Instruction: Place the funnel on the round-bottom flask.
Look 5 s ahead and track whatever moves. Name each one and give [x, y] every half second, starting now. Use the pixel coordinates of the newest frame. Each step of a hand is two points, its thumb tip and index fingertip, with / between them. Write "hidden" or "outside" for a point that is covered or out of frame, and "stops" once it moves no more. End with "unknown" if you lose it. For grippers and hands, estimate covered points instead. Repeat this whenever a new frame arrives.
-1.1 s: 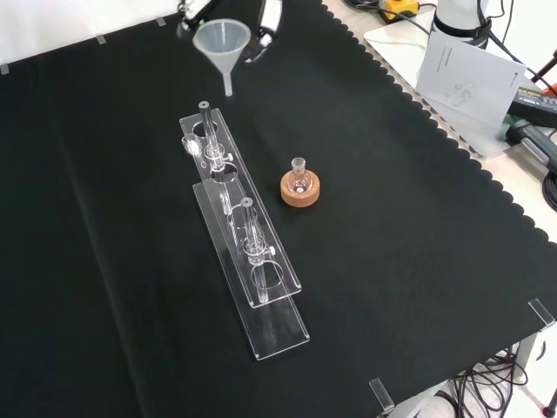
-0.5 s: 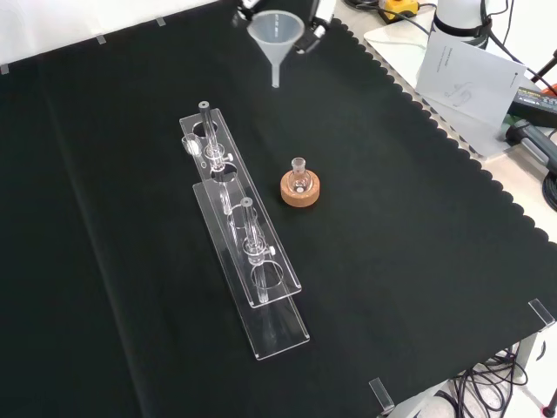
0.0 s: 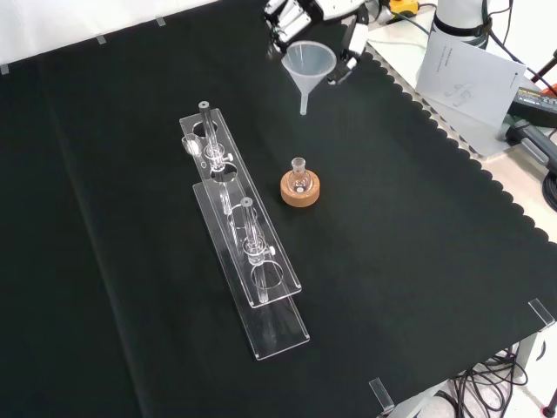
translucent plastic funnel: [308, 68] [311, 94] [310, 112] [309, 120] [307, 126] [302, 123] [298, 121] [300, 122] [300, 126] [301, 130] [302, 136]
white five-fingered robot hand: [331, 83]/[281, 56] [332, 107]/[285, 82] [331, 125]/[284, 104] [329, 133]/[284, 112] [327, 139]/[283, 118] [322, 137]/[277, 116] [319, 134]/[274, 114] [319, 136]/[275, 116] [319, 140]/[276, 120] [320, 144]/[277, 124] [322, 149]/[278, 130]

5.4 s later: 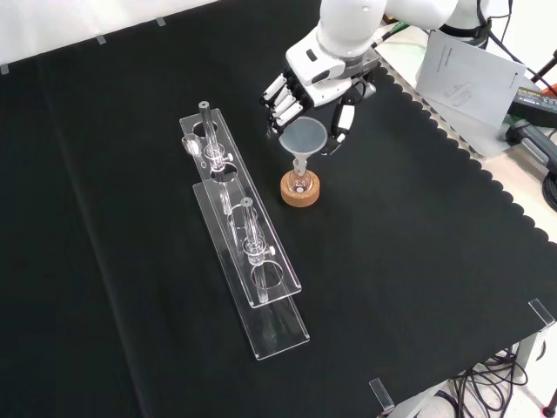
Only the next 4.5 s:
white five-fingered robot hand: [323, 153]/[279, 134] [323, 155]/[279, 136] [322, 156]/[279, 137] [322, 157]/[278, 138] [321, 160]/[277, 142] [319, 158]/[274, 142] [327, 156]/[270, 139] [334, 153]/[266, 133] [334, 137]/[265, 114] [332, 116]/[262, 90]

